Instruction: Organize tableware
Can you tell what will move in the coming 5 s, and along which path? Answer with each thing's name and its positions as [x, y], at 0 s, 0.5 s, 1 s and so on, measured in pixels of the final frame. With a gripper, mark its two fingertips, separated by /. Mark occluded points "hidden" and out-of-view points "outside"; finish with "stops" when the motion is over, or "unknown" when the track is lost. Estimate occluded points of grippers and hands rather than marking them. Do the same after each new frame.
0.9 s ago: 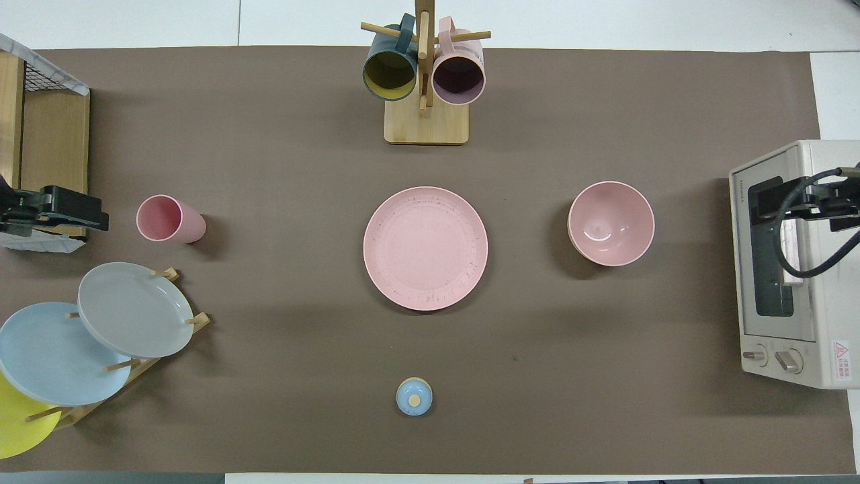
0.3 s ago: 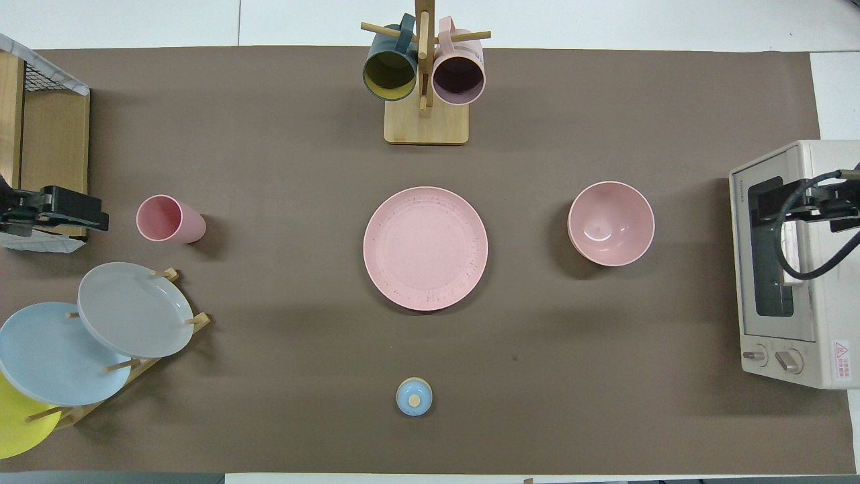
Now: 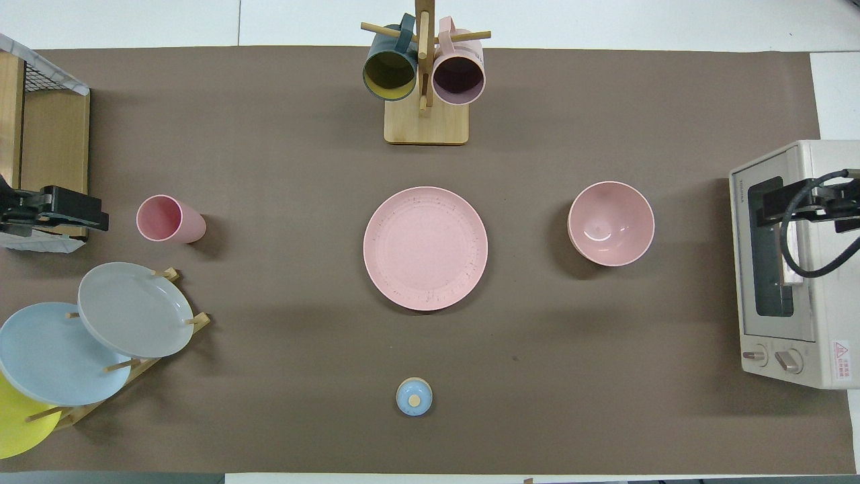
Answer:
pink bowl: [611, 223] [611, 223] [611, 223] [611, 223] hidden hidden [437, 230] [432, 235] [427, 241] stops
robot's left gripper: [99, 221]/[26, 227] [99, 221]/[26, 227] [99, 221]/[26, 227] [99, 221]/[26, 227] [101, 221]/[28, 226] [98, 221]/[25, 227] [155, 206]/[94, 211] [197, 205]/[146, 212] [199, 209]/[149, 216] [198, 220]/[177, 223] [185, 214]/[182, 214]
robot's right gripper: [835, 224]/[761, 219] [709, 199]/[642, 210] [599, 193]/[548, 206] [596, 220]/[550, 228] [577, 233]/[560, 236] [516, 224]/[513, 224] [400, 235]/[398, 235] [390, 241]/[388, 241] [391, 245]/[389, 245] [398, 241]/[378, 242] [467, 205]/[412, 203]

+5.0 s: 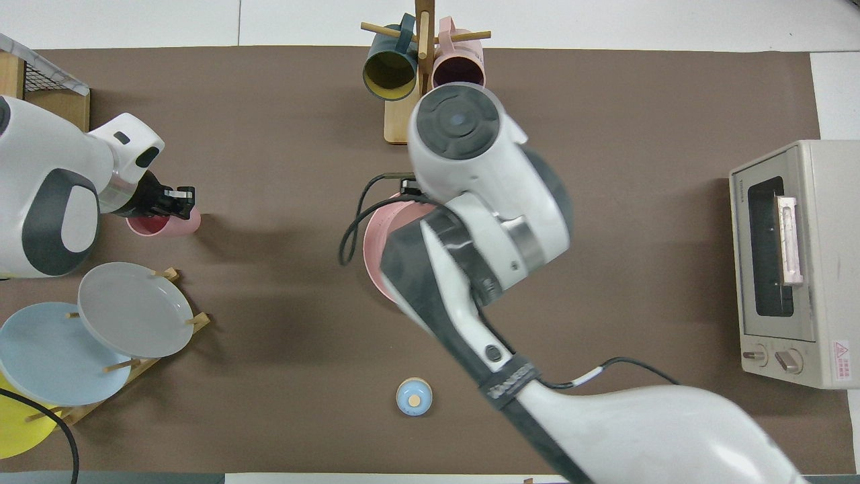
pink cup: [163, 214] [255, 207] [359, 216] hidden hidden hidden hidden [429, 242] stops
robot's left gripper: [184, 212]/[181, 212] [274, 190]/[270, 191] [419, 220]/[416, 221] [451, 230]/[448, 231] [450, 236]/[448, 237] [448, 238]/[446, 239] [451, 235]/[438, 239] [458, 216]/[408, 237] [277, 175]/[210, 196] [120, 213]/[50, 223] [122, 227]/[49, 237]
robot's right gripper: [479, 200]/[424, 198] [751, 183]/[679, 179] [797, 214]/[728, 213] [807, 226]/[741, 224] [805, 225]/[740, 227] [804, 227]/[739, 228] [822, 227]/[757, 229] [811, 216]/[744, 222] [821, 207]/[752, 214] [830, 207]/[760, 213] [832, 206]/[761, 212]

